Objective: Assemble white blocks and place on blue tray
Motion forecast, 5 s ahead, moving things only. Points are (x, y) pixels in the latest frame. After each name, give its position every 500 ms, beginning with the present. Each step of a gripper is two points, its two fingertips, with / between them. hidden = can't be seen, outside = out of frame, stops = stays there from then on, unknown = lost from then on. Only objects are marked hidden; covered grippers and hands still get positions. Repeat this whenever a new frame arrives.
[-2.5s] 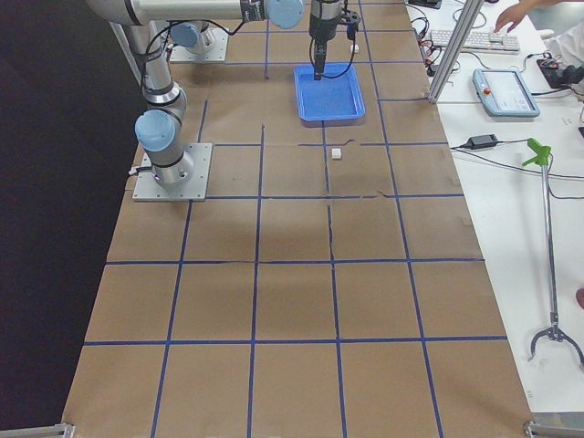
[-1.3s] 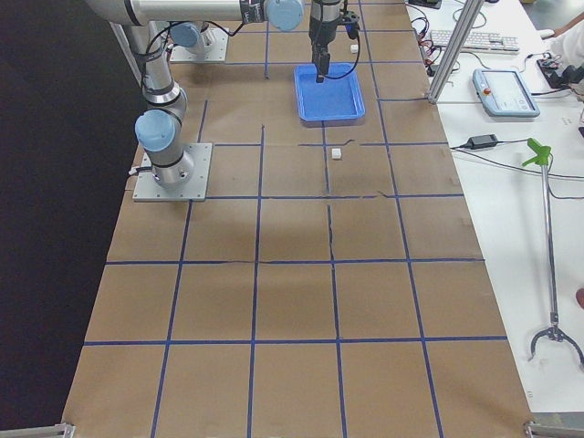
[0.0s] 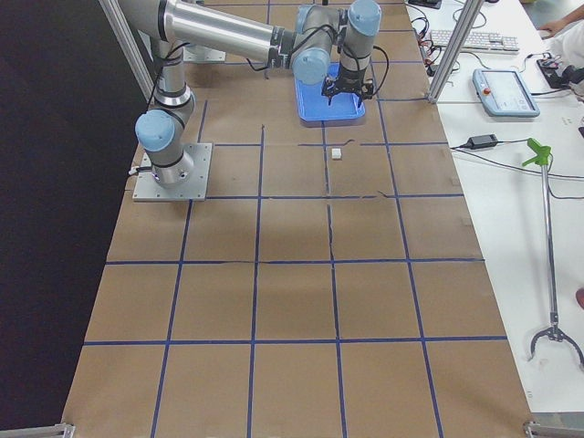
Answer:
white block: hidden hidden (354, 48) (354, 48) (354, 48) (354, 47) (354, 44) (348, 51) (340, 64) (331, 77) (327, 83)
robot's left gripper: outside/(325, 5) (332, 14)/(333, 26) (341, 23)/(342, 35) (349, 36)/(350, 47) (351, 41)/(353, 52) (352, 42)/(354, 50) (353, 41)/(353, 46) (350, 40)/(347, 45) (342, 58)/(336, 61) (335, 74)/(327, 76) (329, 86)/(321, 87)
robot's right gripper: (330, 103)/(357, 105) (332, 117)/(357, 117) (327, 134)/(351, 133) (323, 146)/(346, 145) (321, 150)/(343, 149) (321, 151)/(342, 150) (326, 151)/(338, 150) (331, 151)/(339, 150) (335, 142)/(344, 142) (338, 130)/(347, 131) (337, 129)/(347, 130)

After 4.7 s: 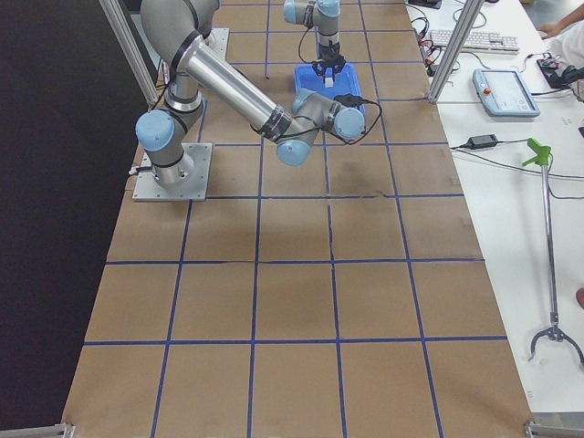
white block: (328, 81) (326, 85) (324, 88) (321, 91) hidden hidden hidden hidden hidden hidden hidden
robot's left gripper: (333, 79)/(325, 80) (328, 88)/(320, 89) (326, 89)/(317, 90) (334, 74)/(314, 76) (321, 38)/(298, 40) (314, 14)/(294, 19) outside outside stops
robot's right gripper: (338, 129)/(347, 130) (337, 129)/(346, 130) (335, 129)/(345, 130) (333, 126)/(342, 127) (329, 113)/(338, 113) (326, 95)/(334, 95) (321, 90)/(329, 90) (319, 93)/(327, 94) stops

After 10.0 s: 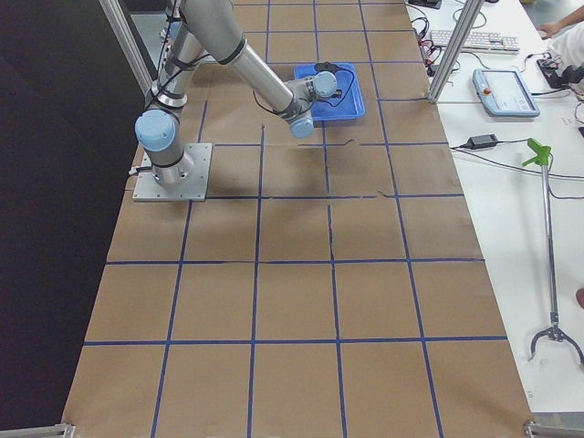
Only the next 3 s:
robot's right gripper: (313, 93)/(332, 95) (320, 86)/(341, 91) (324, 81)/(344, 91) (326, 75)/(340, 92) (323, 64)/(328, 83) (313, 57)/(316, 75) (312, 57)/(315, 76)

